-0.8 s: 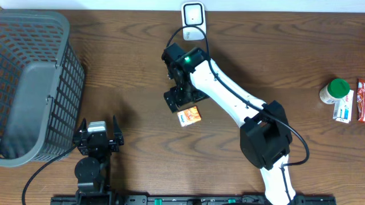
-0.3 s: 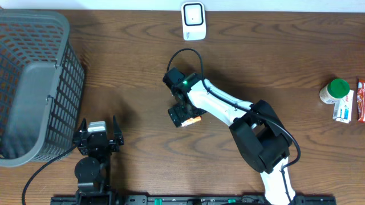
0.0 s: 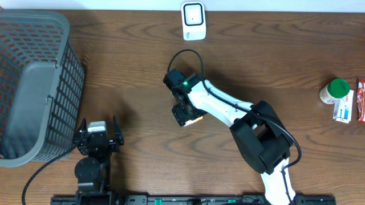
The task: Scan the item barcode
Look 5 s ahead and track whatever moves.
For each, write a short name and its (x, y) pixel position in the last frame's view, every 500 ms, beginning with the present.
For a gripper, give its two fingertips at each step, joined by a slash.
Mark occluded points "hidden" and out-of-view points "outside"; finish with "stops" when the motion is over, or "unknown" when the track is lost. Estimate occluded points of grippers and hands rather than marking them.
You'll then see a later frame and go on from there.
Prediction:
small orange and white packet: (192, 116) (194, 113) (209, 108) (203, 67) (196, 26) hidden hidden hidden (311, 71) stops
right gripper: (182, 122)/(202, 112) (183, 117)/(205, 108) (198, 110)/(221, 106) (193, 69)/(214, 66) (187, 29)/(207, 25) (190, 13)/(208, 9) (221, 17)/(238, 17) (268, 24)/(286, 28) (314, 32)/(333, 40) (349, 143)/(364, 148) outside

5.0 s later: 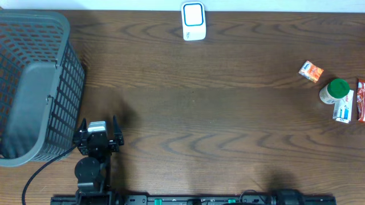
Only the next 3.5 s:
right gripper: outside outside (308, 106)/(331, 118) (293, 109)/(320, 120) (282, 111)/(312, 121) stops

